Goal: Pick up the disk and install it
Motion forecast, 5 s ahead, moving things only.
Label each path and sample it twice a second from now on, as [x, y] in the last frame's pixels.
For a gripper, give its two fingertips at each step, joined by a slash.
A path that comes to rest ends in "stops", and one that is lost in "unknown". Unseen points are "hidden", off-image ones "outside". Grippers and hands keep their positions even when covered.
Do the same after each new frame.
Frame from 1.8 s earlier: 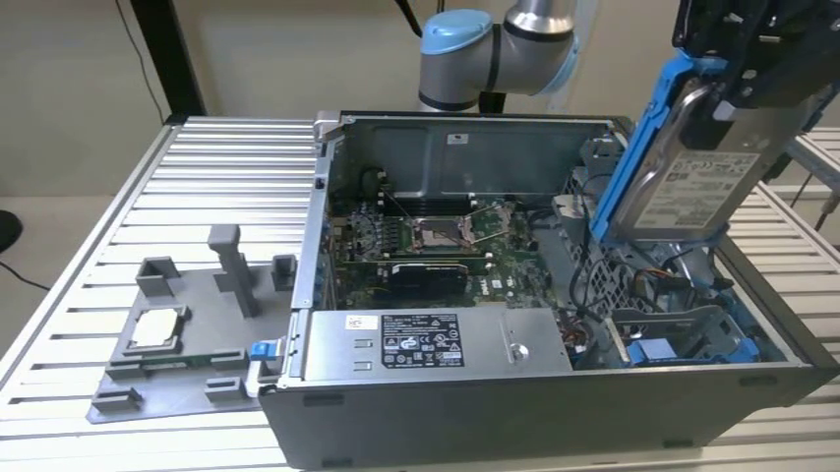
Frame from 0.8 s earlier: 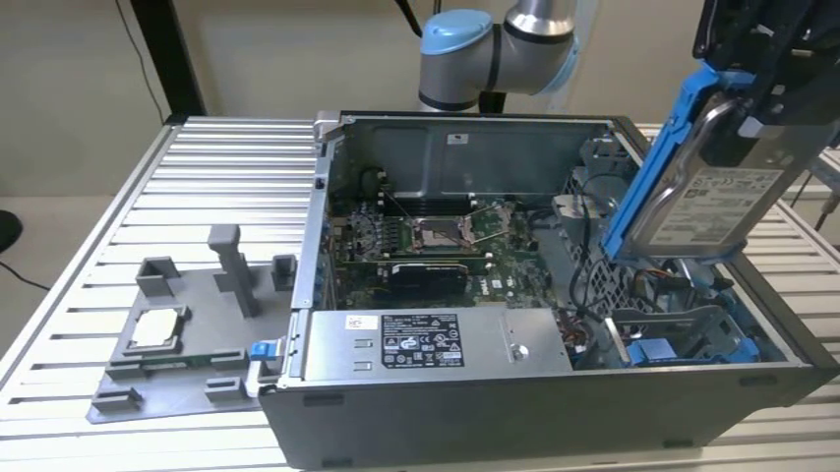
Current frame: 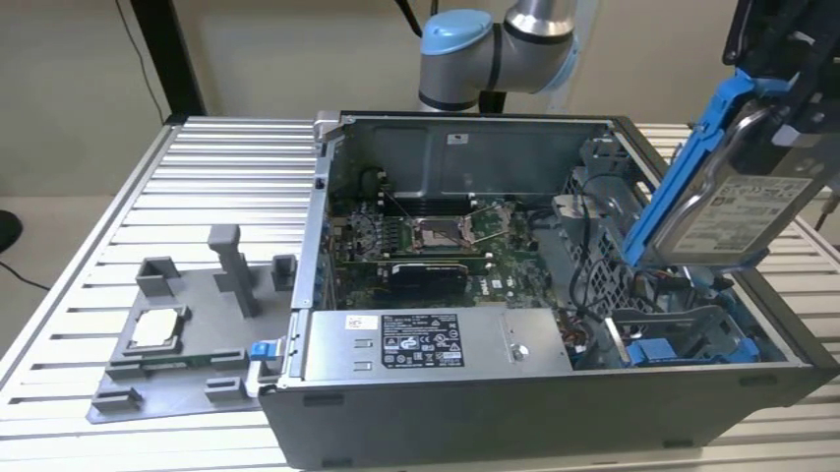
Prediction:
hard disk in blue caddy: [740, 182] [752, 190] [760, 196] [762, 199] [764, 202] [766, 204] [767, 207] [766, 210] stops
gripper: [738, 155]/[738, 155] [755, 163]/[755, 163] [762, 171]/[762, 171] [766, 176]/[766, 176] [769, 179]/[769, 179] [768, 181]/[768, 181] [767, 182]/[767, 182] [763, 187]/[763, 187] stops

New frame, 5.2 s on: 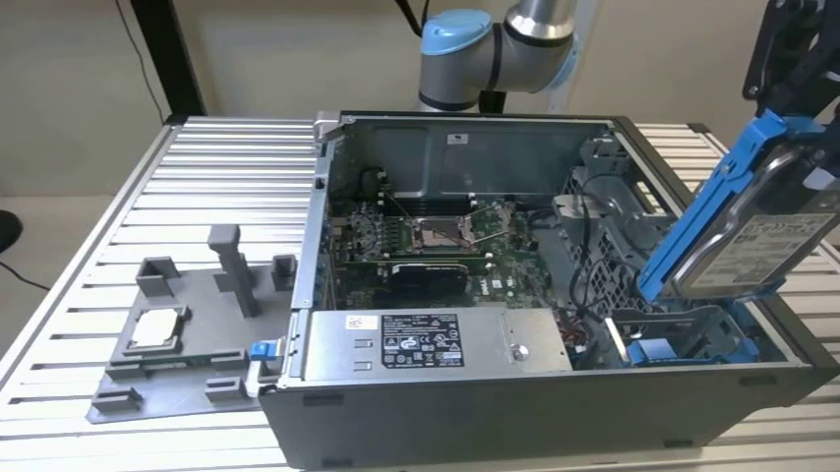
hard disk in blue caddy: [763, 215] [761, 217] [758, 219] [756, 222] [754, 224] [752, 226] [751, 229] [749, 231] [746, 235] [742, 241] [740, 244]
gripper: [760, 191]/[760, 191] [758, 194]/[758, 194] [756, 196]/[756, 196] [754, 198]/[754, 198] [753, 201]/[753, 201] [751, 202]/[751, 202] [750, 204]/[750, 204] [747, 208]/[747, 208] [743, 214]/[743, 214] [739, 220]/[739, 220] [737, 223]/[737, 223]

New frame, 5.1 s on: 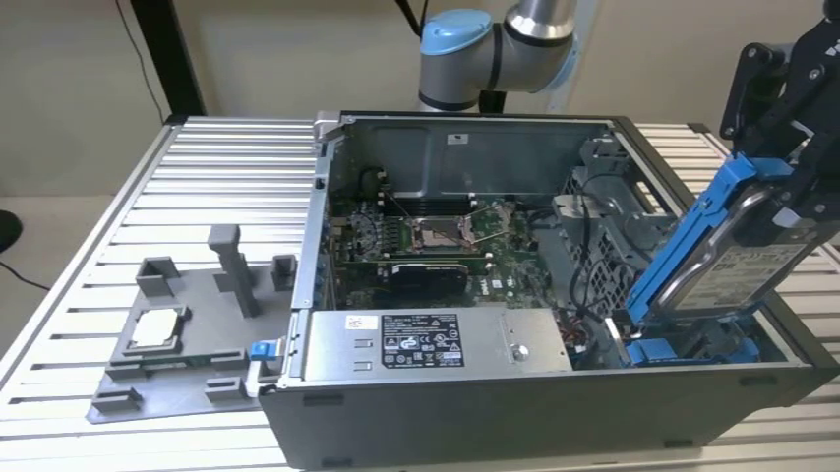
hard disk in blue caddy: [739, 245] [739, 245] [738, 246] [736, 249] [734, 252] [732, 255] [730, 256] stops
gripper: [737, 223]/[737, 223] [737, 223]/[737, 223] [736, 224]/[736, 224] [734, 226]/[734, 226] [732, 229]/[732, 229] [729, 234]/[729, 234] [725, 238]/[725, 238] stops

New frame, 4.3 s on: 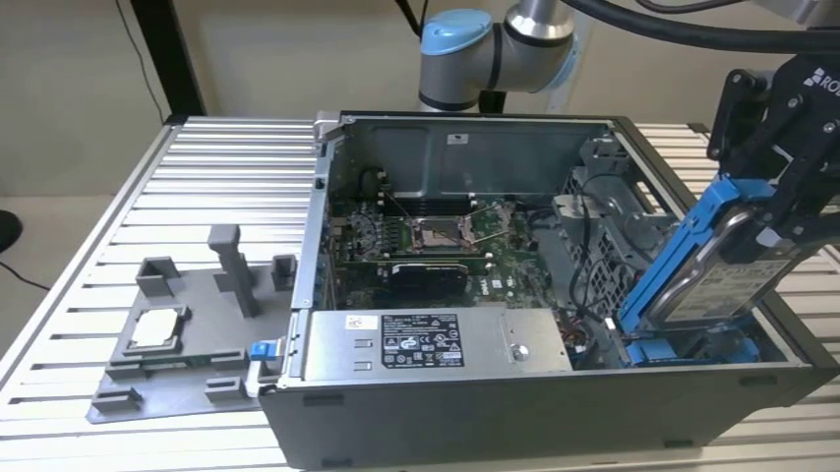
gripper: [723, 240]/[723, 240] [722, 241]/[722, 241] [722, 242]/[722, 242] [721, 242]/[721, 242] [719, 241]/[719, 241] [719, 241]/[719, 241] [720, 244]/[720, 244] [717, 250]/[717, 250] [712, 255]/[712, 255] stops

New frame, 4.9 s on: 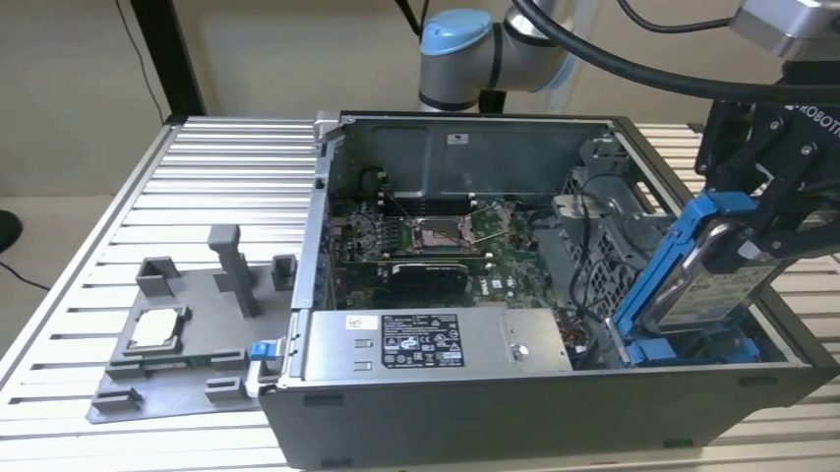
gripper: [707, 251]/[707, 251] [705, 252]/[705, 252] [705, 254]/[705, 254] [702, 251]/[702, 251] [703, 249]/[703, 249] [715, 248]/[715, 248] [717, 242]/[717, 242] [716, 239]/[716, 239] [718, 235]/[718, 235] [725, 242]/[725, 242] [723, 245]/[723, 245]

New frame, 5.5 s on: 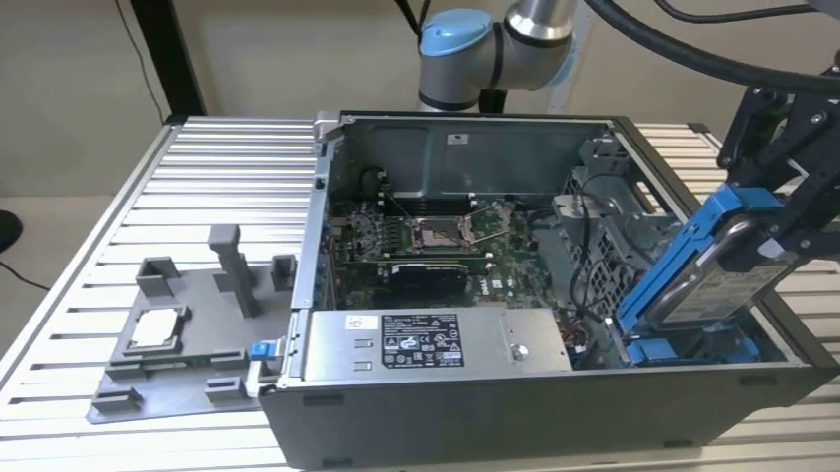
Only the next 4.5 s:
gripper: [720, 249]/[720, 249] [715, 255]/[715, 255] [711, 261]/[711, 261] [709, 263]/[709, 263] [712, 259]/[712, 259] [713, 259]/[713, 259] [716, 258]/[716, 258] [720, 258]/[720, 258] [725, 256]/[725, 256] [728, 254]/[728, 254]

